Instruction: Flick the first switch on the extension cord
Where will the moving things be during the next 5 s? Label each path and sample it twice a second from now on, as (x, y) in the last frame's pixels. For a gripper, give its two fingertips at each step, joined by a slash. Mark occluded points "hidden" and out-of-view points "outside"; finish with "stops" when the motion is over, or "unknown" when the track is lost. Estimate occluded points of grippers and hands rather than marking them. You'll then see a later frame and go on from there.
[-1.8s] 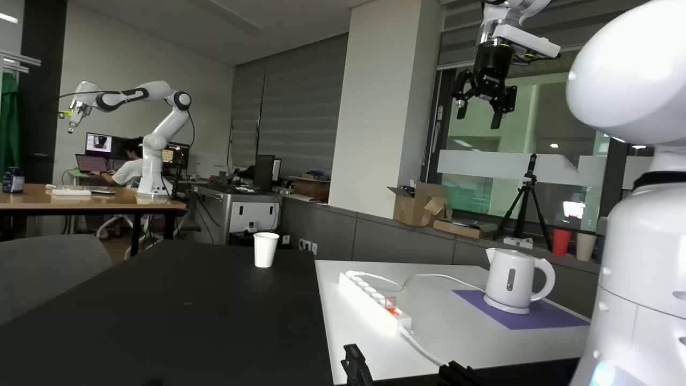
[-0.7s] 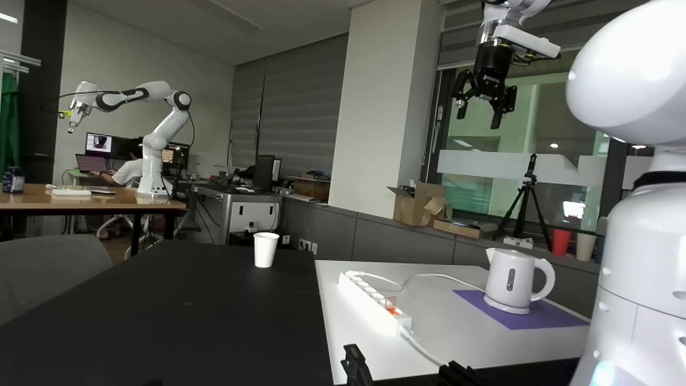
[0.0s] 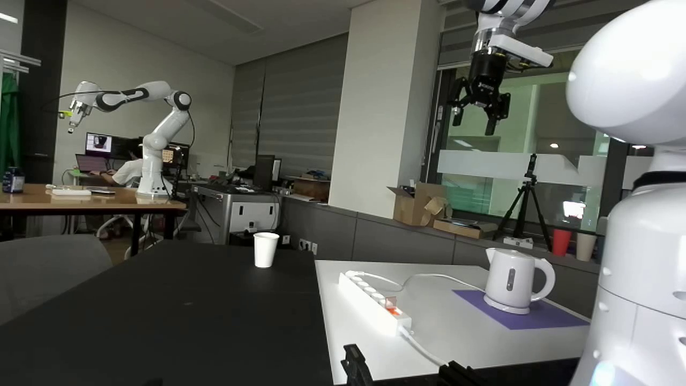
gripper: (488, 134)/(458, 126) (456, 164)/(440, 159) (435, 184)/(433, 184) (433, 201)/(432, 201) (433, 205)/(433, 205) (433, 205)/(433, 205) (426, 213)/(426, 213) (408, 247)/(407, 247) (403, 274)/(403, 274) (400, 282)/(399, 282) (396, 285)/(396, 285)

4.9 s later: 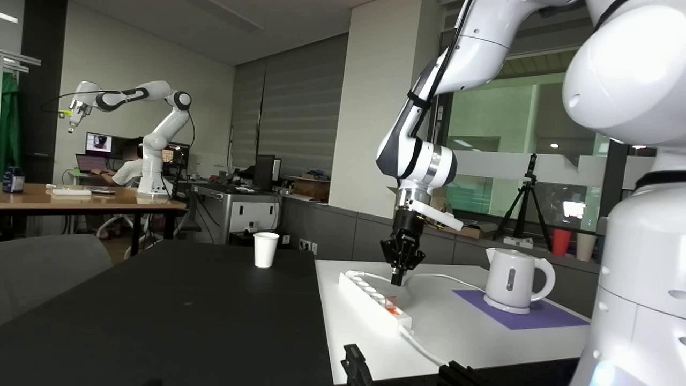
gripper: (396, 285)/(396, 285) (397, 286)/(397, 286) (397, 288)/(397, 288) (395, 304)/(395, 304) (392, 308)/(391, 308) (395, 311)/(395, 311) (396, 312)/(396, 312) (396, 312)/(396, 312) (394, 312)/(394, 312) stops

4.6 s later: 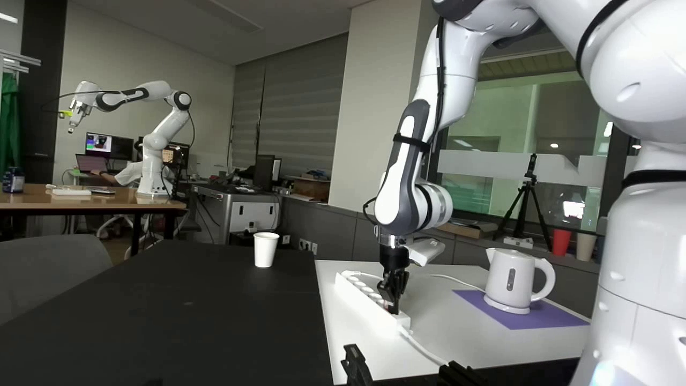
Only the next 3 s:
gripper: (392, 312)/(392, 312) (387, 309)/(387, 309) (385, 284)/(385, 284) (395, 262)/(395, 262) (413, 253)/(405, 257) (426, 246)/(408, 251) (434, 242)/(413, 246)

